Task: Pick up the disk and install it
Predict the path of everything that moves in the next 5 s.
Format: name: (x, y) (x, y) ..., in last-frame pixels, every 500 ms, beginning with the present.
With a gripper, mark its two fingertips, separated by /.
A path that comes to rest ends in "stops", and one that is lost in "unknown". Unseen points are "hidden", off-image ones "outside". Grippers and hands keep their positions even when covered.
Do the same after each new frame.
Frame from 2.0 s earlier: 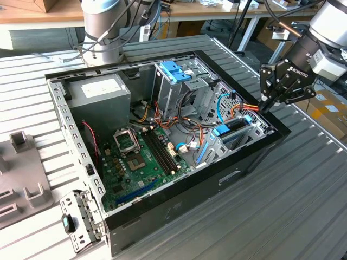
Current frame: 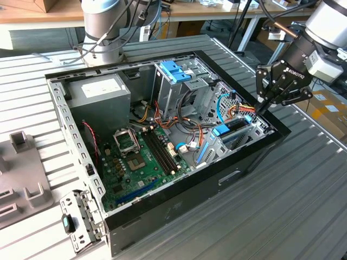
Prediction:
multicolored SATA power cable: (241, 109) (241, 109) (240, 109) (239, 109) (237, 110) (236, 110) (235, 111) (234, 112) stops
gripper: (258, 108)/(261, 109) (258, 109)/(261, 110) (257, 109)/(260, 110) (256, 109)/(259, 110) (255, 110)/(258, 111) (254, 110)/(257, 111) (253, 111)/(256, 112) (251, 111)/(254, 113) (249, 112)/(252, 113) stops

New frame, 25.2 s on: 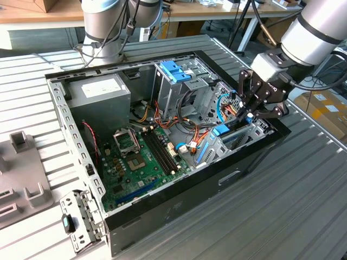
gripper: (242, 116)/(244, 118) (242, 116)/(243, 118) (241, 116)/(243, 118) (241, 116)/(243, 119) (240, 118)/(242, 120) (240, 118)/(242, 120) (239, 118)/(242, 121) (239, 117)/(243, 122) (240, 114)/(244, 119) (243, 110)/(247, 115) (243, 109)/(247, 114)

